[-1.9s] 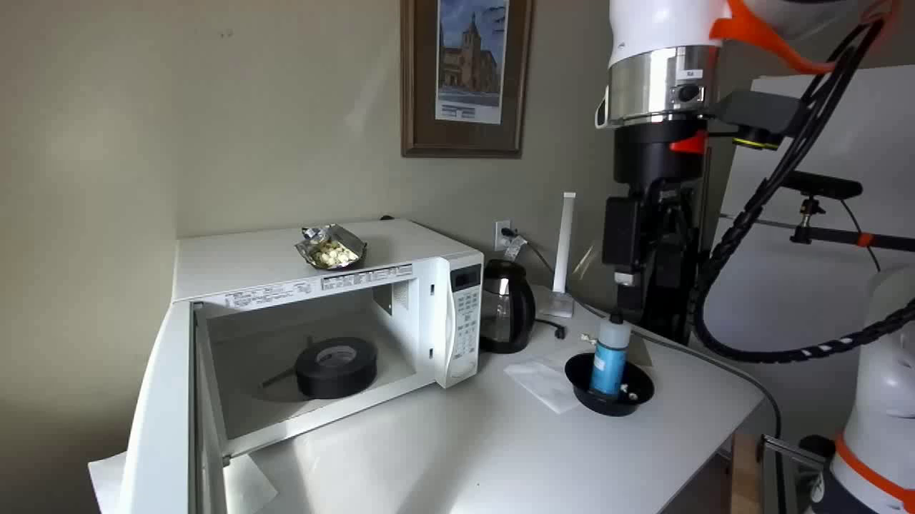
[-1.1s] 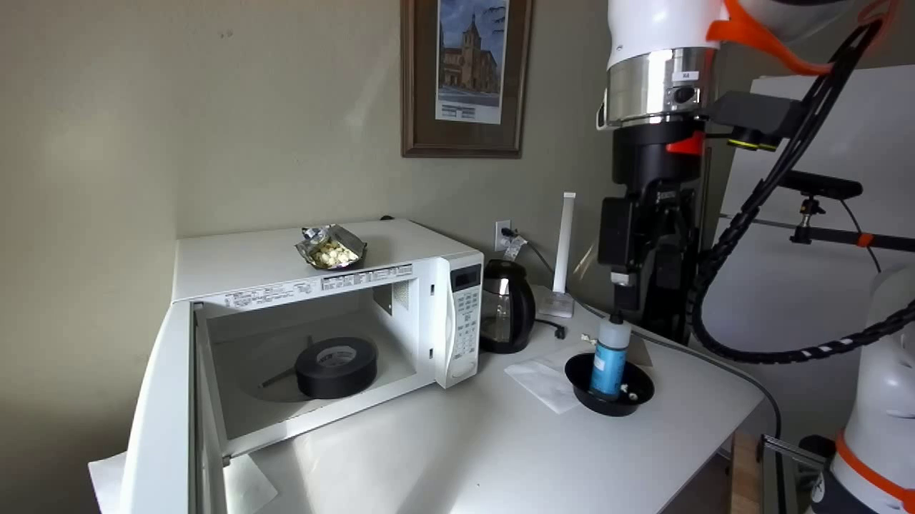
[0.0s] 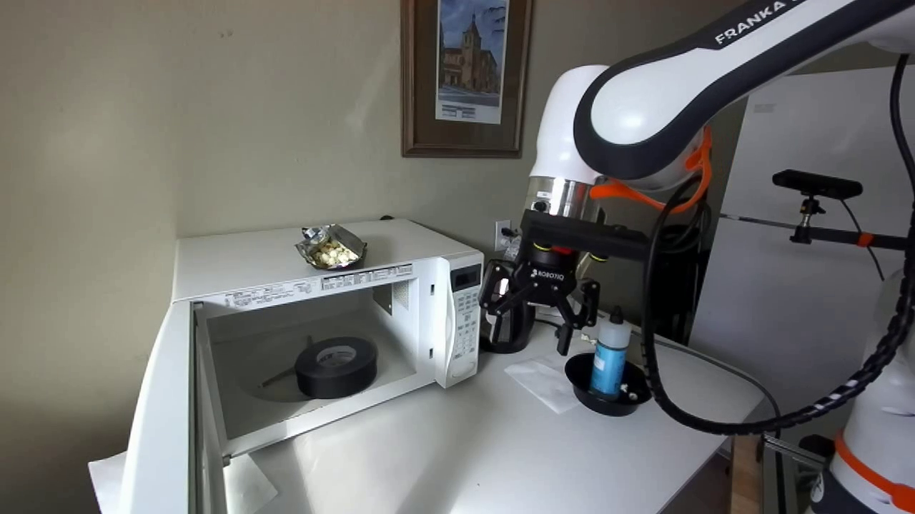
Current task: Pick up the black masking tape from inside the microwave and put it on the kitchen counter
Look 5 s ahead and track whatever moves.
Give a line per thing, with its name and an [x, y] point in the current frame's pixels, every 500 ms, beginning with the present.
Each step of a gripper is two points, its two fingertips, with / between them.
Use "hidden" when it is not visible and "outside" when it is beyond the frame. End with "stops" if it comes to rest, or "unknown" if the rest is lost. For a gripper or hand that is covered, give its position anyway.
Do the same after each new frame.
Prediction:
gripper: [560, 353]/[498, 344] [531, 352]/[472, 335] [488, 391]/[432, 366] [478, 377]/[427, 348] [472, 361]/[428, 331] [472, 360]/[428, 331] [462, 337]/[419, 308] [437, 335]/[392, 307] [424, 370]/[379, 344] [420, 371]/[376, 345] [394, 365]/[356, 331]

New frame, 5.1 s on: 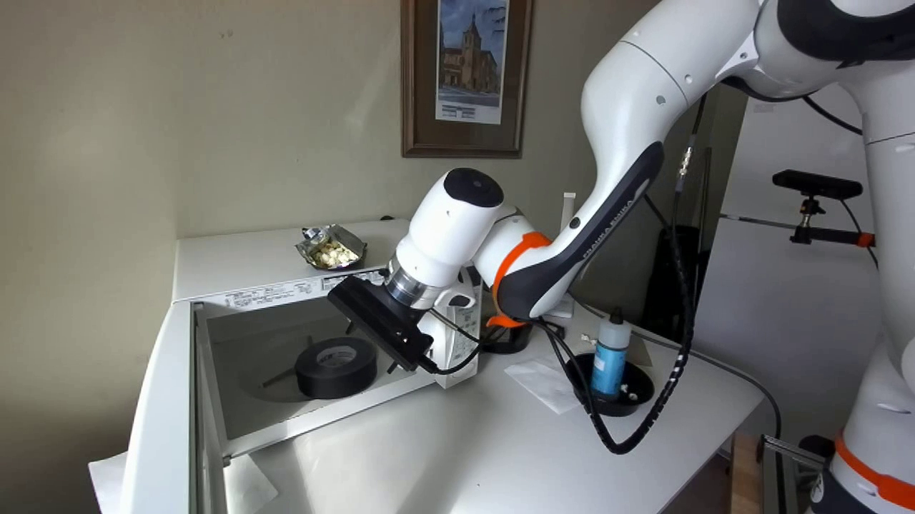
gripper: [390, 367]/[352, 333] [382, 377]/[344, 342] [379, 361]/[347, 326] [380, 387]/[349, 353] [388, 378]/[360, 345] [383, 383]/[356, 349] [378, 383]/[351, 349] [369, 385]/[343, 350] [366, 389]/[346, 362] [361, 390]/[344, 363] [355, 391]/[343, 369]

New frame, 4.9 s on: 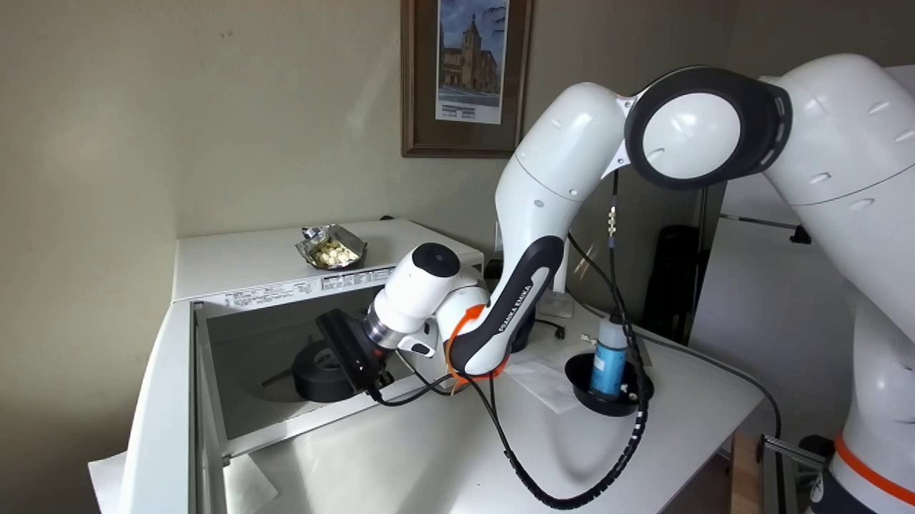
black tape roll: [332, 371] [317, 375] [306, 400] [362, 458] [457, 447] [482, 439] [507, 431] [532, 421] [553, 374] [560, 404] [559, 433]
gripper: [356, 390]/[343, 368] [345, 392]/[331, 370] [339, 418]/[321, 394] [395, 481]/[376, 451] [477, 481]/[463, 446] [482, 476]/[470, 439] [518, 482]/[506, 445] [545, 454]/[539, 421] [567, 403]/[563, 373] [583, 374]/[579, 346] [584, 359]/[582, 332]

